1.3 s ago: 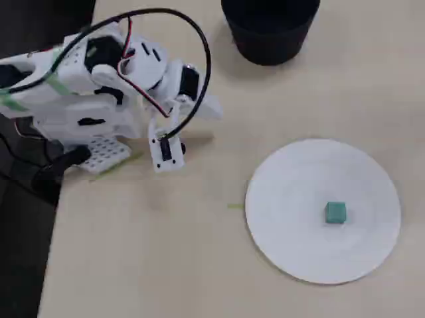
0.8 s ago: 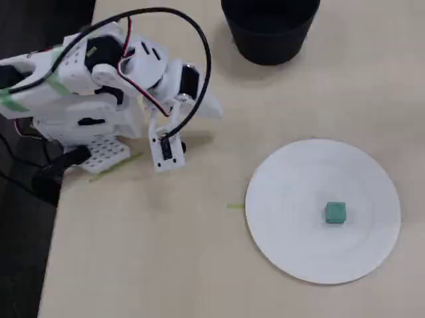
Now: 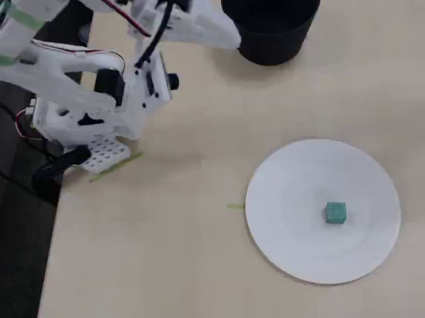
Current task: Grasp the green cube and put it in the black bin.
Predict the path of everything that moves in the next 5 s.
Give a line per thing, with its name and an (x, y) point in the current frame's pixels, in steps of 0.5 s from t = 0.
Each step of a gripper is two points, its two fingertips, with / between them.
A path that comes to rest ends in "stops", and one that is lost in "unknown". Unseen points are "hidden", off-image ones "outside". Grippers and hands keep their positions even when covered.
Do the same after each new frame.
green cube: (335, 213) (335, 213) (335, 213) (335, 213) (335, 213) (335, 213) (335, 213) (333, 213) (333, 211) (344, 132) (350, 22)
white robot gripper: (236, 48)/(240, 43) (286, 112)/(293, 108) (301, 158)/(314, 152) (315, 184)/(338, 177) (323, 196)/(355, 192) (323, 204)/(356, 203) (321, 211)/(350, 210) (320, 213)/(345, 214) (323, 212)/(344, 212) (333, 135)/(356, 132) (337, 28)/(365, 19)

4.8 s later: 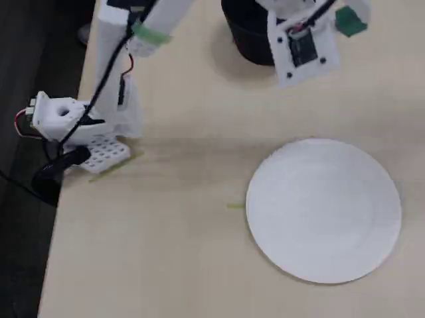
green cube: (350, 22) hidden (252, 3) (266, 29) hidden hidden hidden hidden hidden hidden hidden
white robot gripper: (337, 28)/(365, 19) outside (241, 9)/(261, 1) (242, 6)/(272, 0) outside outside (206, 109)/(209, 105) (205, 121)/(209, 117) (209, 121)/(212, 117) stops

